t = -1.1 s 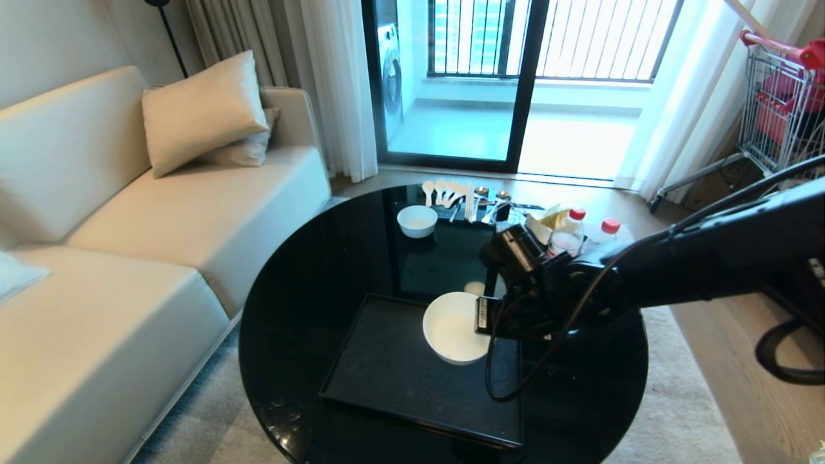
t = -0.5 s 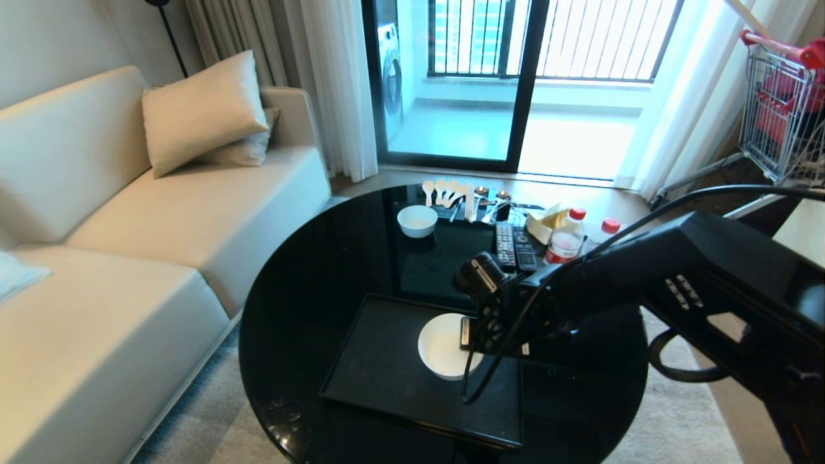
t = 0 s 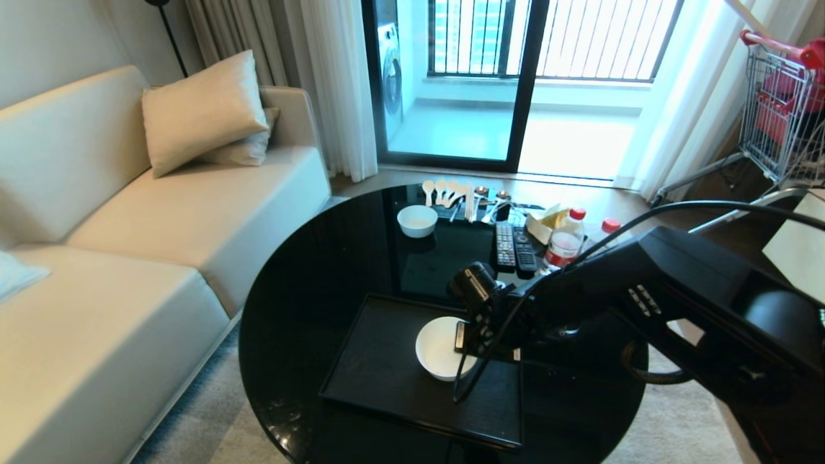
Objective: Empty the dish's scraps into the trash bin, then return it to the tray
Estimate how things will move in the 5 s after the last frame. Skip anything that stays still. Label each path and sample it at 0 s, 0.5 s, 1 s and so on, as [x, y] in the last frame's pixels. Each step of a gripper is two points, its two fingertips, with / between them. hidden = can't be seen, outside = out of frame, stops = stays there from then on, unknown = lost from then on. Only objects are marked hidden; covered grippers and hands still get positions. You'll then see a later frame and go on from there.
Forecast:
robot's right gripper: [475, 348]/[477, 348] [472, 349]/[473, 349] [473, 351]/[474, 352] [459, 348]/[488, 353] [453, 326]/[495, 333] [462, 302]/[515, 307] [520, 318]/[547, 319] [614, 342]/[616, 342] [715, 384]/[717, 384] [786, 409]/[788, 409] [822, 457]/[824, 457]

